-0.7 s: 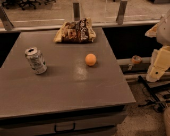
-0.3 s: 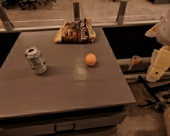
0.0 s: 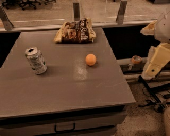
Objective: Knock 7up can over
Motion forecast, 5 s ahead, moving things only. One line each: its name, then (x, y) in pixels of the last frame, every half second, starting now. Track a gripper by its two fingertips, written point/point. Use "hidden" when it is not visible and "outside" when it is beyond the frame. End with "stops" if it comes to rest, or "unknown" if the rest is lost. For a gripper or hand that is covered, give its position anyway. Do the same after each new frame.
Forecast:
silver 7up can: (36, 61) (36, 61) (36, 61) (36, 61) (36, 61) (36, 61) (36, 61) (36, 61) (36, 61) (35, 59) (32, 52)
robot gripper with yellow fingers: (144, 77)/(141, 32) (119, 69)/(118, 24) (91, 67)/(95, 24) (72, 67)/(79, 27) (62, 72)/(73, 32) (47, 76)/(63, 39) (33, 76)/(52, 41) (24, 76)/(43, 42) (23, 77)/(40, 46) (25, 74)/(36, 50) (26, 65)/(33, 48)

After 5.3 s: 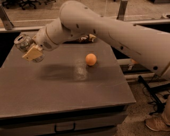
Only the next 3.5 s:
silver 7up can: (29, 48) (34, 49) (41, 55) (49, 64) (54, 69) (52, 70) stops
robot gripper with yellow fingers: (28, 59)/(31, 47) (33, 59)/(36, 47) (41, 65)/(42, 53) (50, 74)/(50, 62) (55, 79)/(55, 66) (56, 82)/(54, 58) (58, 81)/(56, 55) (59, 79)/(59, 54)

